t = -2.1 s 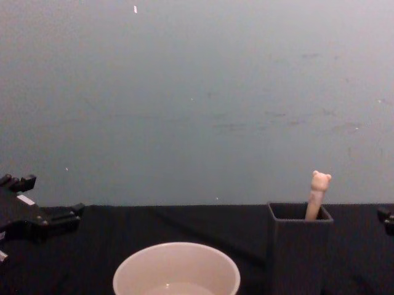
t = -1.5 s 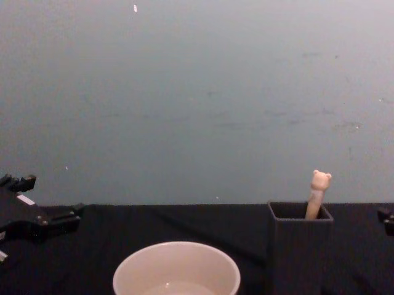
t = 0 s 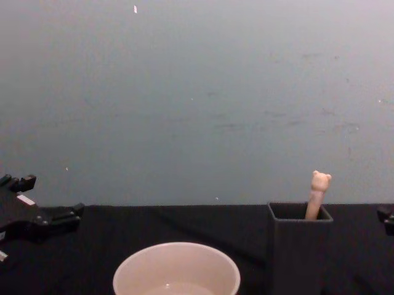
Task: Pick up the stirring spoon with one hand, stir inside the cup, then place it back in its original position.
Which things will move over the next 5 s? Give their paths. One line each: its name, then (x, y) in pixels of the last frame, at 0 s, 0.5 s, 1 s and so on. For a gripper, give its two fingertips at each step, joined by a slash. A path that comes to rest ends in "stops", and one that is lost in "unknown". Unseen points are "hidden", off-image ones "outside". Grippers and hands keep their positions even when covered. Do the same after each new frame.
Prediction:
metal spoon with pink bear handle: (306, 237) (306, 237) (306, 237) (306, 237) (306, 237) (306, 237) (306, 237) (305, 235) (304, 232) (298, 221) (277, 180)
robot's right gripper: (385, 214)/outside (385, 214)/outside (372, 206)/outside (345, 192)/(380, 178) (304, 190)/(336, 179) (283, 190)/(314, 179) (284, 190)/(314, 178) (291, 187)/(308, 180) (298, 185)/(305, 183) (296, 170)/(303, 167) (309, 86)/(317, 84)

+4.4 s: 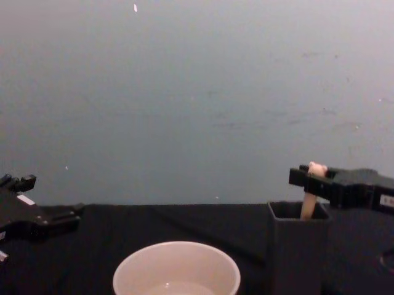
metal spoon with pink bear handle: (302, 229) (281, 188) (261, 148) (227, 148) (189, 201) (185, 229) (195, 233) (196, 248) (176, 255) (173, 239) (192, 235)
robot's right gripper: (296, 179)/(303, 176) (305, 106)/(312, 103) (290, 58)/(298, 56) (219, 82)/(227, 79) (172, 149)/(181, 143) (161, 184)/(169, 177) (171, 186)/(178, 178) (189, 195)/(197, 187) (150, 208)/(158, 199) (158, 186)/(166, 179) (177, 183)/(185, 177)

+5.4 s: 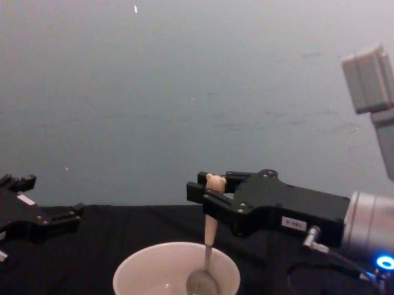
metal spoon with pink bear handle: (209, 242) (175, 252) (170, 247) (184, 238) (204, 243) (190, 268) (164, 250) (180, 236) (187, 233) (195, 248) (196, 253)
robot's right gripper: (193, 189)/(201, 182) (157, 203)/(166, 194) (150, 192)/(158, 185) (166, 186)/(174, 179) (194, 189)/(203, 182) (175, 210)/(183, 202) (148, 196)/(157, 188) (165, 185)/(174, 178) (172, 183)/(181, 176) (197, 187)/(206, 180) (165, 206)/(173, 198)

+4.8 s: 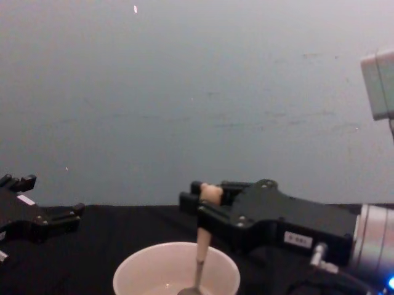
metal spoon with pink bear handle: (201, 257) (189, 246) (182, 237) (190, 227) (211, 184) (258, 161) (305, 138) (303, 176) (301, 213) (300, 233) (303, 236)
robot's right gripper: (187, 200)/(195, 192) (148, 196)/(157, 188) (169, 183)/(178, 177) (173, 183)/(183, 177) (196, 120)/(205, 115) (258, 60)/(267, 56) (297, 81)/(305, 76) (301, 120)/(310, 116) (291, 161)/(301, 158) (293, 181)/(302, 178) (293, 184)/(302, 181)

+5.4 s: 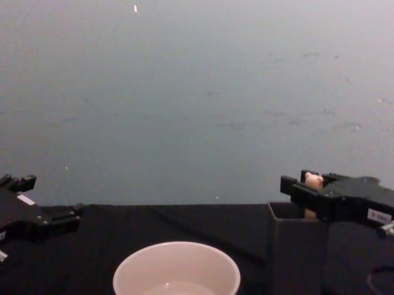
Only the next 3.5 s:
robot's right gripper: (288, 184)/(304, 179) (277, 187)/(313, 176) (277, 157)/(320, 146) (343, 136)/(393, 126) (333, 217)/(380, 203) stops

